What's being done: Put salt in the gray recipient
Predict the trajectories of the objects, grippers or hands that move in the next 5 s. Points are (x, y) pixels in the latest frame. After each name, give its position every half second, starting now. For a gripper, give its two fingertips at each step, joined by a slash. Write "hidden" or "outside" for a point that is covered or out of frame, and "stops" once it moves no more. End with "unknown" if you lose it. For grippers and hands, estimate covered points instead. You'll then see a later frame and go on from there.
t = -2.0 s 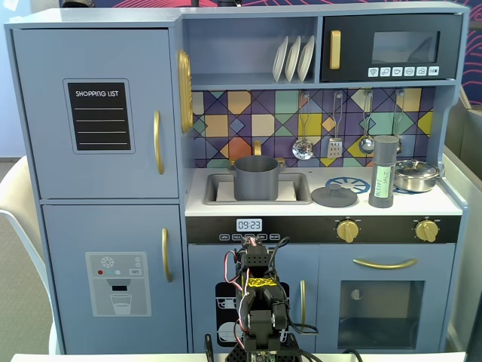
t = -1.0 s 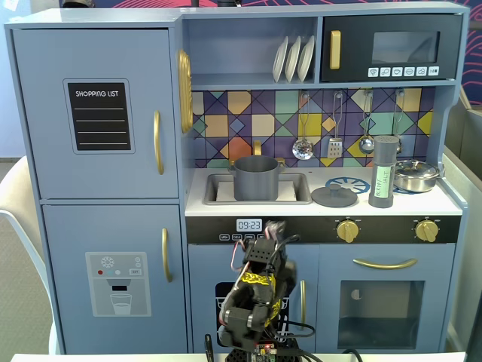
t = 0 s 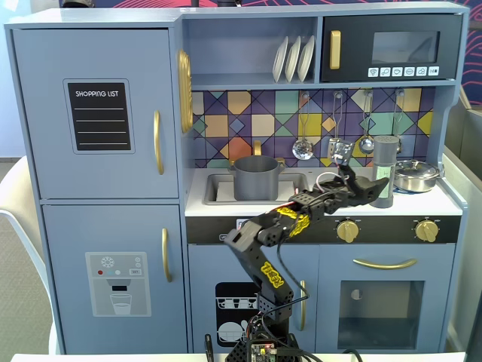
gray salt shaker with green label: (383, 172) (383, 166) (382, 160) (382, 154) (277, 134) (243, 129) (240, 124) (238, 127) (237, 126) (241, 133) (257, 137)
black robot gripper: (369, 179)/(389, 179) (370, 169)/(392, 170) (372, 159)/(395, 162) (373, 149)/(398, 154) (272, 118)/(281, 143) (249, 117)/(239, 141) (247, 114)/(233, 135) (245, 117)/(230, 137) (244, 116)/(229, 137) (248, 123)/(232, 143) (262, 126)/(252, 146)

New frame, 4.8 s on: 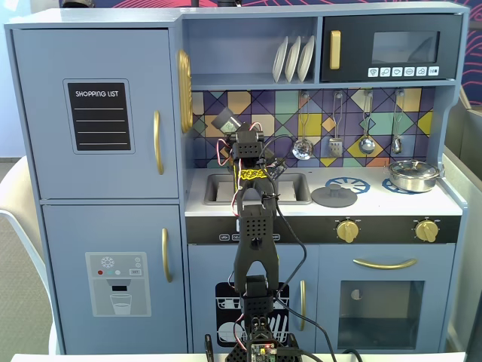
gray salt shaker with green label: (244, 138) (276, 136) (309, 134) (340, 146) (372, 159) (385, 167) (385, 170) stops
black robot gripper: (251, 127)/(234, 146) (278, 124)/(278, 146) (306, 121)/(321, 145) (334, 135)/(354, 152) (362, 150)/(387, 159) (374, 157)/(402, 163) (375, 160)/(403, 165) (378, 172)/(406, 178) (351, 196)/(372, 203) (299, 232)/(314, 238) (260, 259)/(272, 262)

